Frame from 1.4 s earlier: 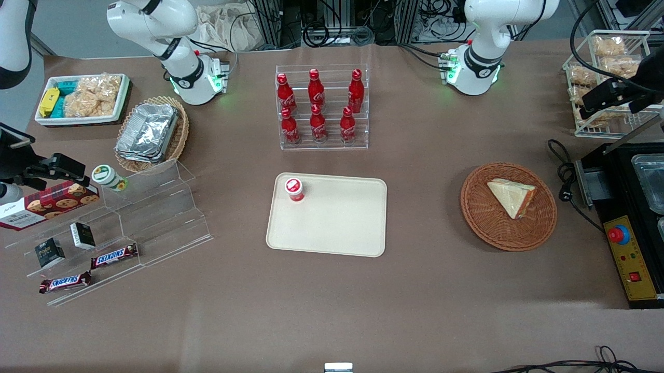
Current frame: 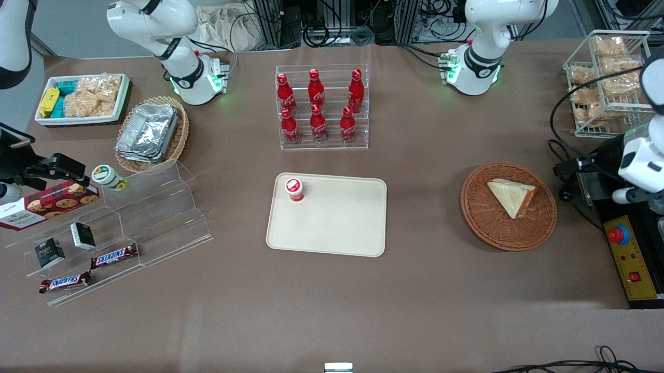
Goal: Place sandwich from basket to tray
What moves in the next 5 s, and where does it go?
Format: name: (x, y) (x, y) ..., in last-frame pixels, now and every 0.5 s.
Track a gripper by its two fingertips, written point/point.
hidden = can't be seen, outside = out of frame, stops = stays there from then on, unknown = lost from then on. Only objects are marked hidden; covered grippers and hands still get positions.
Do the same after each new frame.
triangular wrapped sandwich: (511, 197) (511, 197) (515, 198) (525, 199) (534, 201) (501, 186) (460, 169) (420, 151) hidden hidden hidden
gripper: (556, 178)/(588, 171) (527, 200)/(554, 192) (513, 202)/(538, 195) (510, 203)/(528, 197) (532, 207)/(540, 203) (561, 167)/(567, 165) (496, 121)/(503, 119) (419, 152)/(426, 150) (374, 198)/(381, 197) (367, 206)/(374, 206) (357, 210)/(373, 209)

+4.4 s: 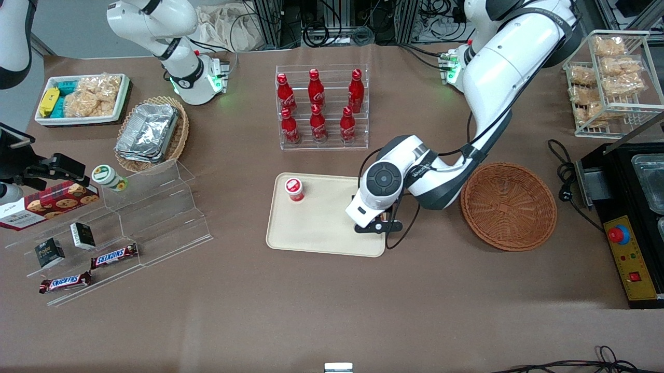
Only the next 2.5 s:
gripper: (369, 205)/(376, 205) (358, 208)/(371, 208) (351, 218)/(379, 212) (401, 207)/(433, 191) (470, 192)/(506, 175) (525, 175)/(565, 165)

